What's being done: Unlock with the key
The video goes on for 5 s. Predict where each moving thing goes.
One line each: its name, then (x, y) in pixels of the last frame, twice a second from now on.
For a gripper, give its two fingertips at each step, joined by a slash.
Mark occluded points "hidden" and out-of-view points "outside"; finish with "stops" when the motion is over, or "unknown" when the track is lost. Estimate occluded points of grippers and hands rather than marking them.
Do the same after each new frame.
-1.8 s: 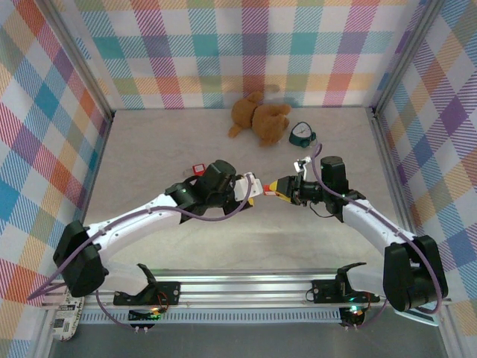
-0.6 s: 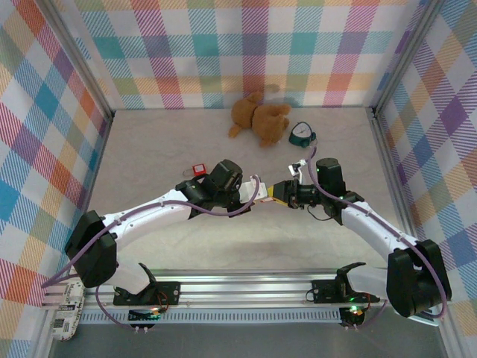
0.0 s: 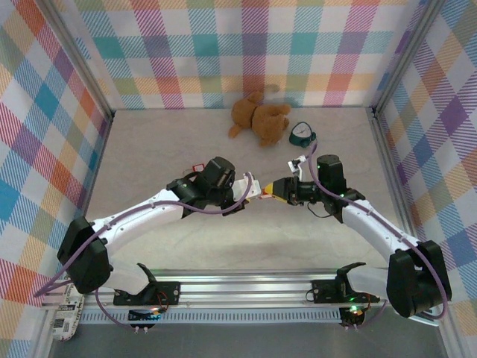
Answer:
robot's left gripper: (247, 196)/(247, 197) (252, 184)/(256, 199) (260, 190)/(263, 204) (261, 194)/(263, 201) (256, 191)/(257, 196) (257, 190)/(258, 194) (264, 190)/(265, 193) (259, 195)/(261, 204) (223, 185)/(239, 202) (227, 195)/(239, 212) (238, 205)/(244, 217)
robot's right gripper: (268, 190)/(271, 192) (268, 191)/(272, 194) (265, 193)/(269, 196) (265, 193)/(269, 196) (267, 189)/(277, 196) (269, 186)/(278, 200) (268, 189)/(271, 195) (266, 192)/(268, 195) (267, 187)/(270, 189) (264, 192)/(266, 195) (262, 191)/(264, 194)

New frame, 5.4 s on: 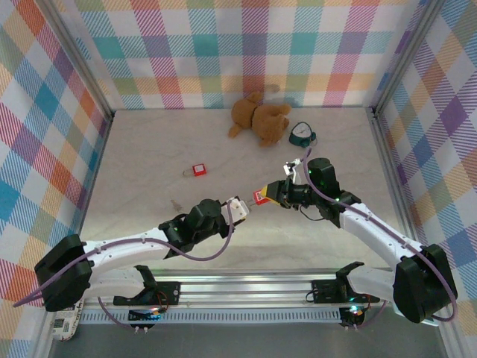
red padlock with long shackle: (256, 198) (255, 199) (255, 197) (263, 189) (266, 185) (269, 181) (270, 184) (267, 197) (266, 202) stops
robot's left gripper: (240, 205)/(244, 212) (243, 213)/(243, 213) (232, 195)/(245, 215) (221, 193)/(237, 212) (223, 194)/(239, 212) (224, 194)/(240, 213) (231, 197)/(246, 216) (236, 199)/(248, 217) (243, 184)/(257, 201) (240, 178)/(255, 193) (241, 177)/(255, 192)
robot's right gripper: (261, 193)/(264, 195) (260, 195)/(263, 196) (259, 191)/(262, 192) (269, 181)/(272, 184) (276, 173)/(278, 177) (276, 169)/(278, 172) (277, 179)/(279, 183) (272, 196)/(274, 200) (270, 196)/(272, 200) (272, 196)/(274, 200) (272, 191)/(280, 200)

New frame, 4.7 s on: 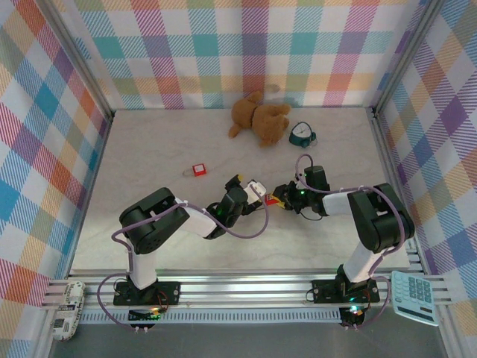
red padlock with long shackle: (266, 201) (267, 201) (268, 201) (274, 199) (278, 196) (278, 196) (277, 195) (274, 197) (269, 197) (272, 195) (276, 194)
robot's left gripper: (242, 178)/(256, 193) (234, 169)/(252, 184) (178, 174)/(204, 175) (160, 183)/(188, 182) (167, 181)/(195, 181) (169, 180)/(196, 181) (166, 183)/(194, 183) (155, 184)/(184, 182) (139, 176)/(170, 169) (168, 152)/(193, 149) (180, 164)/(199, 165)
robot's right gripper: (272, 195)/(274, 199) (280, 194)/(292, 204) (265, 196)/(281, 196) (269, 194)/(281, 192) (266, 185)/(280, 182) (271, 191)/(276, 189) (266, 191)/(271, 188) (256, 198)/(267, 191) (251, 195)/(267, 190) (267, 187)/(283, 184) (266, 177)/(282, 175)

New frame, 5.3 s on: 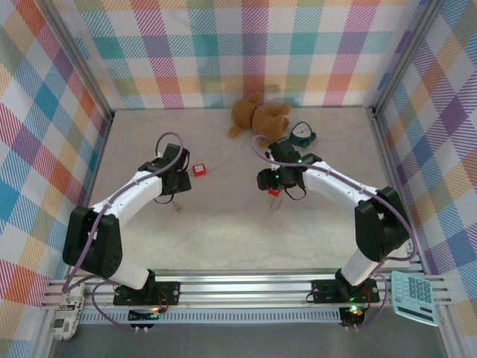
small metal key: (176, 205) hidden hidden hidden (220, 217) (220, 217) (220, 217) (224, 214) (227, 211) (236, 189) (233, 193)
robot's left gripper: (166, 187)/(183, 184) (174, 204)/(191, 200) (192, 202)/(203, 198) (220, 211)/(232, 206) (195, 189)/(210, 182) (160, 210)/(177, 199) (160, 212)/(177, 201) (160, 212)/(178, 202) (184, 200)/(200, 198) (208, 201)/(227, 215) (224, 195)/(239, 213)
robot's right gripper: (262, 183)/(275, 182) (253, 190)/(265, 188) (255, 192)/(266, 190) (257, 192)/(268, 190) (238, 205)/(246, 204) (227, 219)/(233, 220) (225, 219)/(228, 220) (225, 216)/(225, 216) (231, 198)/(231, 198) (238, 187)/(239, 187) (236, 189)/(236, 189)

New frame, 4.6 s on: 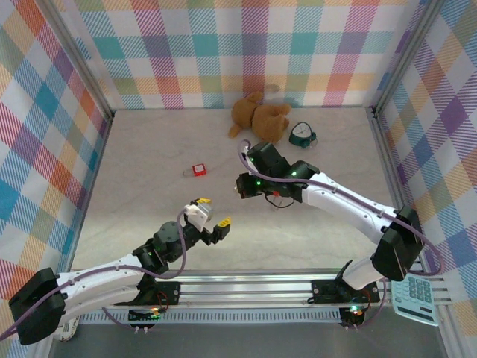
small metal key: (236, 189) (232, 193) (231, 194) (232, 195) (232, 196) (235, 196) (237, 193) (241, 186) (244, 184) (244, 184) (249, 167)
robot's left gripper: (211, 202)/(229, 217) (223, 193)/(239, 210) (226, 191)/(234, 200) (230, 195)/(234, 199) (232, 198)/(233, 199) (233, 199)/(234, 200) (235, 197)/(236, 197) (240, 189)/(240, 189) (247, 190)/(247, 190) (245, 185)/(248, 192) (192, 124)/(214, 128)
robot's right gripper: (239, 186)/(239, 186) (235, 190)/(235, 190) (233, 190)/(234, 190) (232, 191)/(232, 191) (236, 192)/(236, 192) (244, 191)/(244, 191) (244, 191)/(252, 190) (246, 185)/(253, 180) (244, 185)/(248, 182) (245, 182)/(246, 182) (252, 159)/(252, 159)

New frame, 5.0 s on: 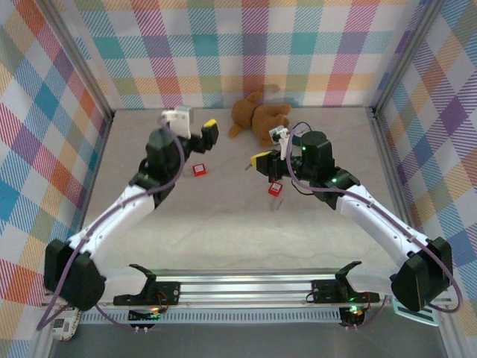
red padlock with short shackle: (197, 170) (197, 170) (197, 170) (196, 177) (196, 177) (197, 178) (198, 179) (198, 179) (197, 180) (201, 184) (211, 191)
small metal key: (250, 166) (255, 172) (261, 177) (262, 178) (262, 179) (260, 179) (259, 178) (259, 179) (259, 179) (257, 181) (250, 185)
robot's left gripper: (189, 118)/(213, 122) (193, 152)/(212, 156) (198, 162)/(216, 165) (195, 173)/(212, 177) (194, 172)/(207, 176) (194, 175)/(205, 179) (194, 176)/(205, 179) (194, 176)/(205, 180) (194, 177)/(203, 180) (195, 186)/(203, 188) (216, 192)/(224, 196)
robot's right gripper: (252, 160)/(253, 160) (263, 165)/(263, 165) (263, 171)/(264, 170) (265, 172)/(265, 172) (265, 172)/(265, 172) (263, 171)/(264, 171) (262, 171)/(263, 171) (262, 172)/(262, 172) (261, 171)/(262, 171) (262, 172)/(262, 172) (256, 175)/(256, 175)

